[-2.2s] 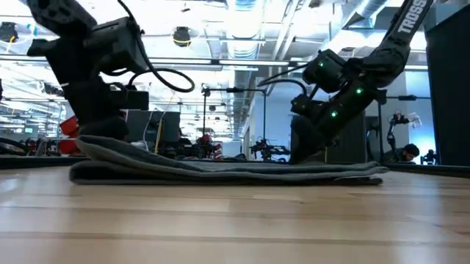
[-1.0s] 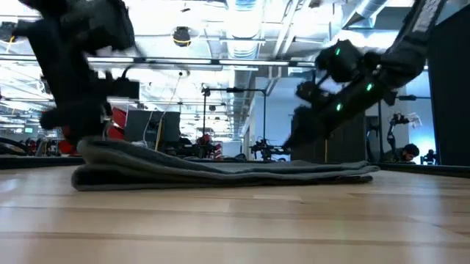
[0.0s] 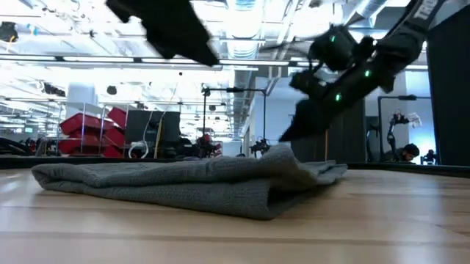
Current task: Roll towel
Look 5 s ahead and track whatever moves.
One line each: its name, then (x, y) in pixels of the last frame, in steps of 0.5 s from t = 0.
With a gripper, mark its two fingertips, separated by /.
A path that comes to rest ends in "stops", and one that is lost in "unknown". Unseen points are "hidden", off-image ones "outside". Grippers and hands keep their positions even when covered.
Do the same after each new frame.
grey towel: (202, 183) (199, 184) (294, 189) (315, 190) (294, 182) (269, 175) (288, 175) (312, 176) (312, 176) (312, 176) (308, 176)
left gripper: (214, 67)/(220, 63) (170, 152)/(177, 150) (169, 180)/(179, 175) (154, 172)/(163, 169) (142, 171)/(150, 168) (146, 164)/(151, 161) (152, 166)/(159, 164) (167, 156)/(175, 152) (182, 142)/(189, 138) (177, 162)/(184, 160) (178, 158)/(184, 156)
right gripper: (281, 142)/(278, 140) (315, 170)/(308, 165) (289, 147)/(286, 144) (361, 172)/(356, 169) (356, 177)/(351, 174) (326, 140)/(322, 137) (322, 124)/(319, 121) (319, 130)/(315, 127) (309, 126)/(305, 123) (305, 123)/(301, 120) (304, 124)/(301, 121)

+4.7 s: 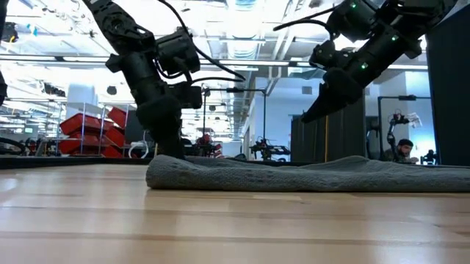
grey towel: (313, 176) (305, 175) (300, 174) (296, 174) (284, 174) (265, 173) (256, 172) (253, 170) stops
left gripper: (178, 163)/(185, 161) (178, 155)/(183, 153) (191, 152)/(196, 150) (178, 156)/(184, 154) (169, 160)/(175, 158) (162, 163)/(167, 161) (156, 166)/(161, 164) (144, 168)/(150, 166) (138, 161)/(143, 158) (153, 153)/(157, 151) (142, 169)/(146, 166)
right gripper: (304, 123)/(300, 120) (305, 125)/(301, 122) (309, 128)/(305, 125) (327, 160)/(321, 158) (330, 171)/(324, 169) (324, 168)/(319, 165) (333, 170)/(328, 169) (342, 169)/(336, 166) (344, 166)/(339, 164) (336, 164)/(332, 161) (321, 166)/(316, 163)

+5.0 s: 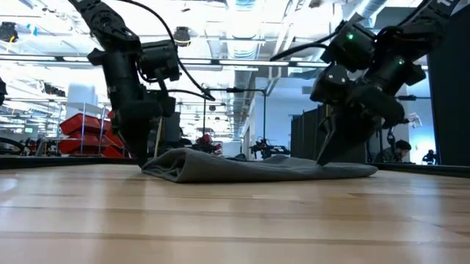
left gripper: (142, 169)/(146, 166) (150, 163)/(157, 161) (148, 165)/(157, 162) (144, 164)/(154, 160) (142, 158)/(151, 152) (140, 153)/(148, 144) (139, 161)/(147, 156) (138, 169)/(146, 163) (142, 169)/(150, 164) (149, 165)/(156, 161) (154, 161)/(161, 159)

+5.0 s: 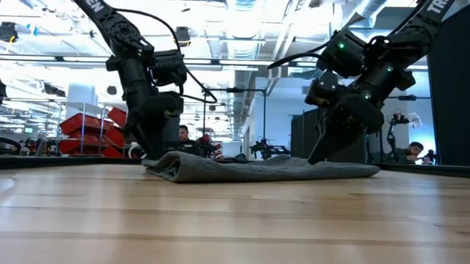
grey towel: (253, 169) (254, 169) (254, 168) (233, 167) (214, 168) (199, 171) (192, 170) (187, 155) (185, 153) (189, 150) (185, 120)
left gripper: (154, 161)/(161, 159) (155, 163)/(160, 161) (163, 150)/(167, 148) (158, 134)/(163, 131) (142, 130)/(148, 125) (110, 142)/(116, 138) (105, 136)/(111, 132) (137, 81)/(142, 77) (140, 65)/(145, 61) (117, 104)/(122, 100) outside
right gripper: (312, 165)/(308, 162) (311, 164)/(307, 161) (309, 161)/(305, 158) (285, 146)/(282, 142) (261, 139)/(255, 134) (235, 142)/(224, 136) (220, 151)/(207, 148) (222, 155)/(212, 152) (230, 155)/(226, 154) (244, 129)/(241, 126) (268, 82)/(264, 78)

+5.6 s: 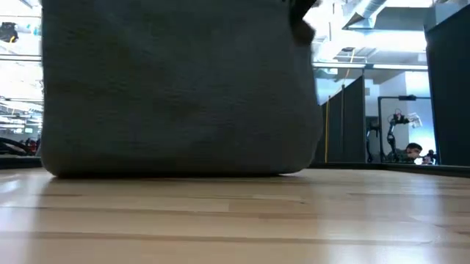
grey towel: (180, 84) (180, 92) (162, 110) (165, 128) (177, 140) (179, 148) (177, 154) (179, 157) (175, 155) (175, 157) (176, 161)
left gripper: outside outside (77, 22)/(88, 20) (91, 57)/(98, 54) (119, 90)/(123, 88) (111, 106)/(115, 104) (99, 125)/(104, 122) (87, 134)/(92, 132) (91, 133)/(96, 131) (93, 141)/(98, 139) (96, 142)/(102, 140)
right gripper: (296, 25)/(292, 21) (361, 71)/(355, 67) (292, 86)/(286, 81) (266, 110)/(262, 106) (238, 116)/(234, 113) (228, 134)/(225, 131) (221, 138)/(218, 135) (216, 137)/(213, 134) (214, 131)/(211, 128) (215, 132)/(212, 129) (217, 135)/(214, 132)

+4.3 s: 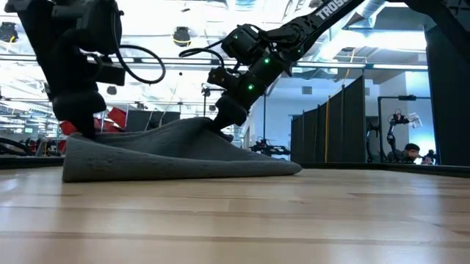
grey towel: (175, 156) (176, 158) (175, 166) (176, 166) (177, 166) (178, 166) (192, 168) (206, 169) (220, 171) (247, 171) (274, 171)
left gripper: (90, 140)/(95, 138) (96, 143)/(101, 141) (97, 142)/(102, 138) (95, 150)/(102, 146) (93, 158)/(103, 154) (92, 166)/(103, 163) (118, 163)/(128, 160) (144, 160)/(152, 158) (170, 157)/(177, 155) (172, 165)/(179, 162) (174, 174)/(181, 169)
right gripper: (214, 131)/(211, 128) (217, 133)/(214, 131) (217, 136)/(214, 133) (229, 145)/(226, 142) (241, 154)/(238, 151) (253, 162)/(250, 159) (268, 162)/(264, 158) (283, 162)/(278, 157) (297, 161)/(292, 155) (326, 160)/(320, 154) (354, 158)/(348, 154)

